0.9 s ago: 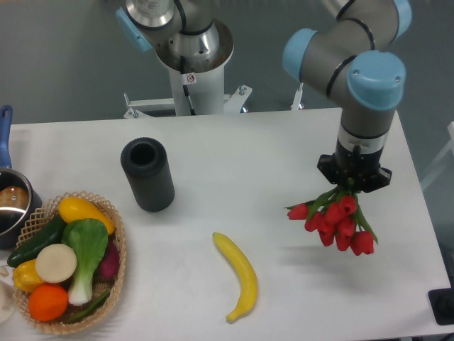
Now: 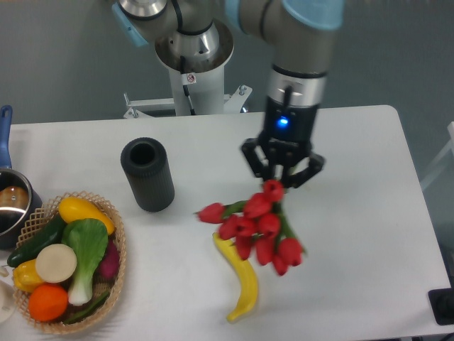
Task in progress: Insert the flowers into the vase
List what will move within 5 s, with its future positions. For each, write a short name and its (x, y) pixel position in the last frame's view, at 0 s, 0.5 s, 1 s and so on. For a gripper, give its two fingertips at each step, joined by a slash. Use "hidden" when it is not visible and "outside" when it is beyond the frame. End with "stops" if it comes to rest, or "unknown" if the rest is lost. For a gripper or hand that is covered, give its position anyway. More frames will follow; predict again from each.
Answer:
bouquet of red tulips: (256, 227) (148, 210) (95, 151) (94, 102) (98, 97) (106, 97) (111, 104) (109, 114) (114, 130) (117, 132) (123, 131)
gripper: (272, 199)/(272, 199) (177, 205)/(177, 205) (115, 156)/(115, 156) (114, 112)/(114, 112) (115, 106)/(115, 106) (125, 111)/(125, 111) (127, 113)/(127, 113) (124, 122)/(123, 121) (130, 136)/(127, 133) (151, 151)/(125, 126) (162, 147)/(130, 120)

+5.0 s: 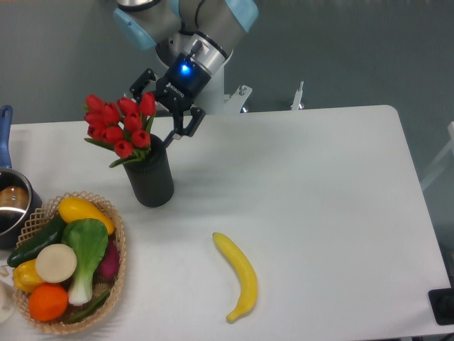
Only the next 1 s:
gripper: (162, 147)/(130, 120) (196, 136)/(161, 119) (268, 126)/(230, 120)

